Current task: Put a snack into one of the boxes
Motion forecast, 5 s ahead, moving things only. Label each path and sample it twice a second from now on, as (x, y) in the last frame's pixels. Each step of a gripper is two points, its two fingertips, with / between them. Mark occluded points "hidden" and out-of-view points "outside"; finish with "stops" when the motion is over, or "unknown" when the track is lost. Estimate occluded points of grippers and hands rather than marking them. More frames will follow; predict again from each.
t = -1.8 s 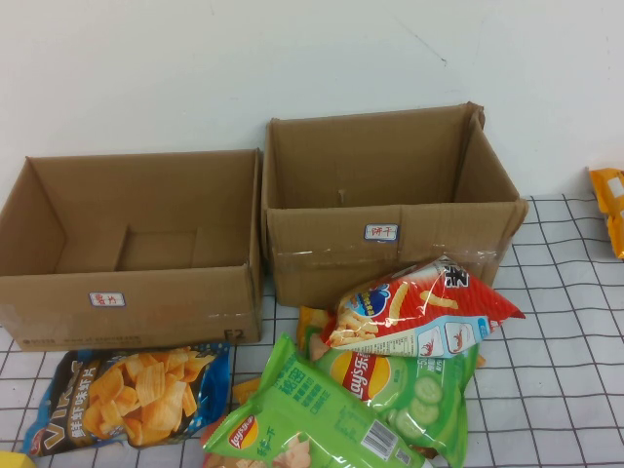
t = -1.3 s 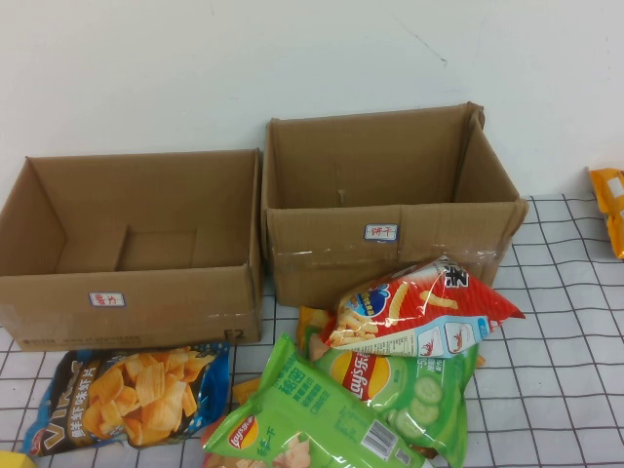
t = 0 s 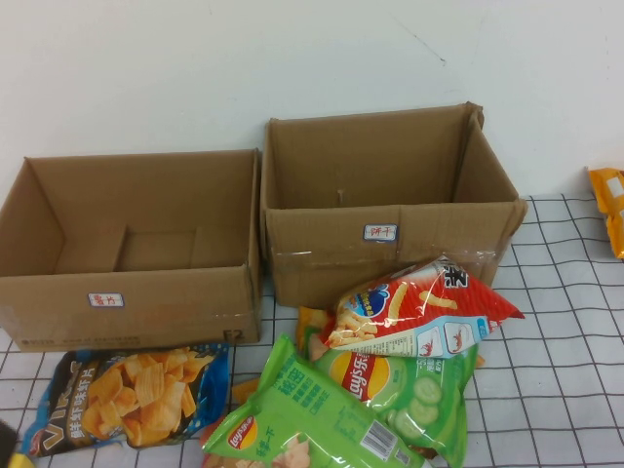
red shrimp snack bag: (417, 312) (417, 312) (417, 312) (417, 312) (426, 312) (433, 313) (440, 287) (374, 216) (208, 146) (159, 188) (177, 235)
robot's left gripper: (1, 430)/(1, 430) (103, 404)/(113, 412) (248, 335)/(279, 386) (327, 314)/(341, 366) (364, 314)/(382, 362) (380, 303)/(398, 345) (362, 302)/(378, 331) (286, 219)/(314, 254) (89, 173)/(125, 198) (90, 202)/(123, 221) (55, 134)/(61, 135)

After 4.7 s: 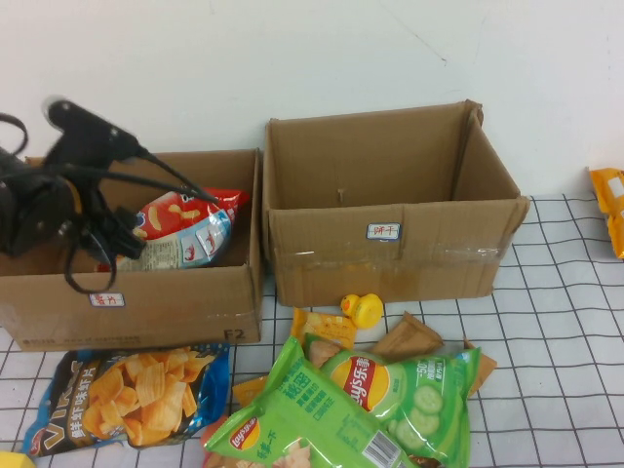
small orange-brown biscuit packet: (471, 371) (471, 371) (471, 371) (471, 371) (471, 371) (471, 371) (467, 371) (458, 374) (458, 372) (456, 365) (472, 284)
green cucumber Lay's bag: (399, 398) (399, 398) (399, 398) (399, 398) (399, 398) (399, 398) (394, 391) (383, 376) (382, 374) stops
light green Lay's bag with barcode: (311, 431) (311, 431) (311, 431) (311, 431) (311, 431) (311, 431) (312, 432) (314, 434) (316, 436) (317, 439) (321, 445)
robot's left gripper: (75, 205)/(119, 227) (18, 154)/(19, 154) outside outside outside outside outside outside outside stops
robot's right gripper: outside outside outside (561, 393)/(561, 393) (481, 356)/(506, 323) (501, 368)/(528, 332) (463, 383)/(488, 351) (442, 379)/(466, 347) (447, 372)/(471, 340) (449, 386)/(465, 366) (463, 309)/(480, 291)

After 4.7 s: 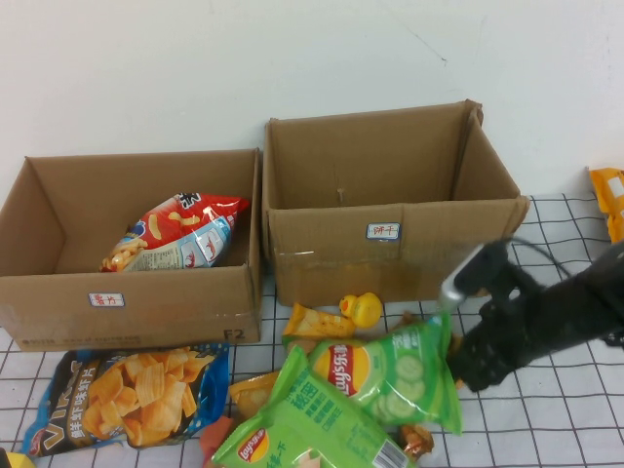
small orange-brown biscuit packet: (455, 363) (483, 231) (428, 129) hidden hidden hidden hidden hidden hidden hidden hidden
robot's left gripper: (0, 462)/(0, 462) outside outside (2, 465)/(2, 465) (2, 465)/(2, 465) (2, 465)/(2, 465) (2, 465)/(2, 465) (2, 465)/(2, 465) (3, 466)/(3, 466) outside outside
robot's right gripper: (446, 369)/(460, 351) (471, 241)/(492, 223) (415, 132)/(443, 118) (407, 67)/(411, 65) (584, 33)/(585, 33) outside outside outside outside outside outside

